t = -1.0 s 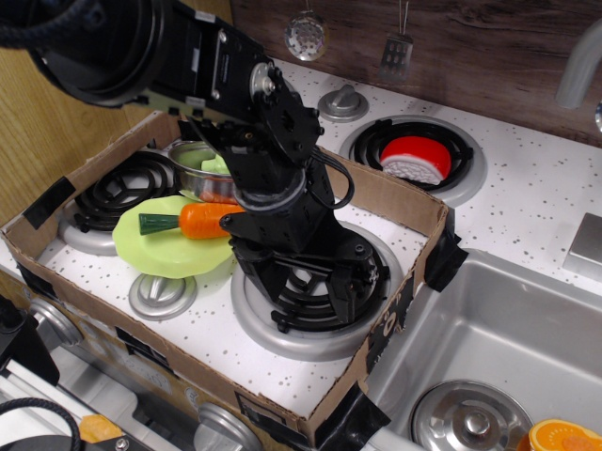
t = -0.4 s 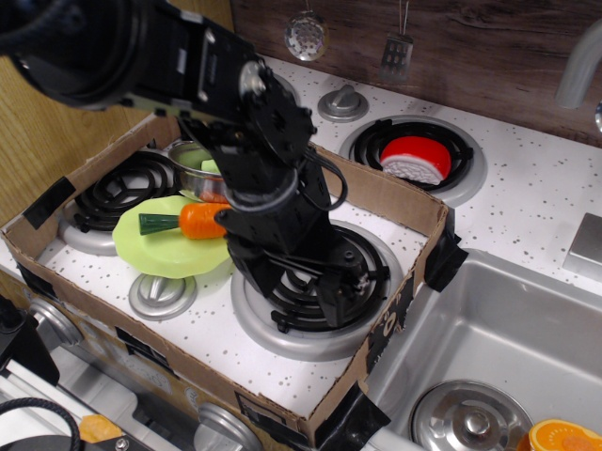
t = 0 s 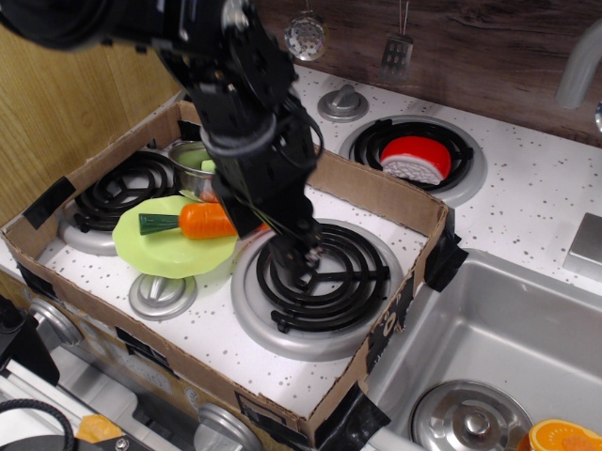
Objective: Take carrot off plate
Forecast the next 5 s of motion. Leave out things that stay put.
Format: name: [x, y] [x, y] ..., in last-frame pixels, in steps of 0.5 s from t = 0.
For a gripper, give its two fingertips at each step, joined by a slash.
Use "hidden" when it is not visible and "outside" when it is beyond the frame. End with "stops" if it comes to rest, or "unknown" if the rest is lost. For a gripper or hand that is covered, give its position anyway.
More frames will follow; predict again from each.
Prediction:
orange toy carrot with green stem: [216, 221] [216, 221] [216, 221] [216, 221] [216, 220] [217, 220] [218, 221] [214, 223] [237, 198] [307, 246] [356, 285]
black robot gripper: [243, 234]/[293, 274] [209, 210]/[251, 260] [179, 199]/[213, 253] [171, 199]/[198, 246] [167, 198]/[193, 242] [167, 203]/[194, 245] [171, 216]/[193, 252] [165, 224]/[181, 252] [183, 207]/[207, 229] [256, 260]/[291, 283] [304, 307]/[343, 333]

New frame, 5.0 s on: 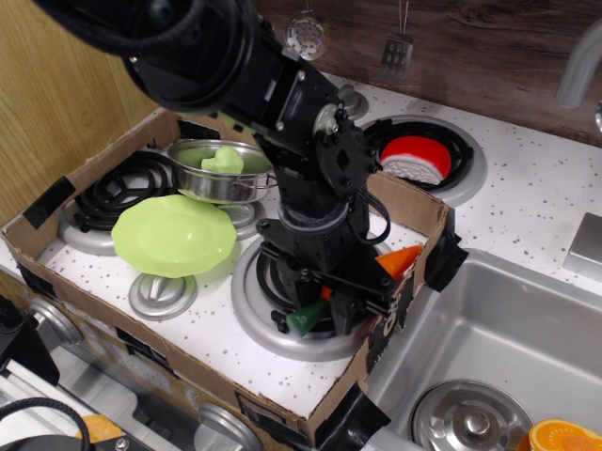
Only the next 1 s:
black robot gripper: [304, 307]/[343, 333] [287, 278]/[347, 317] [291, 242]/[353, 288]

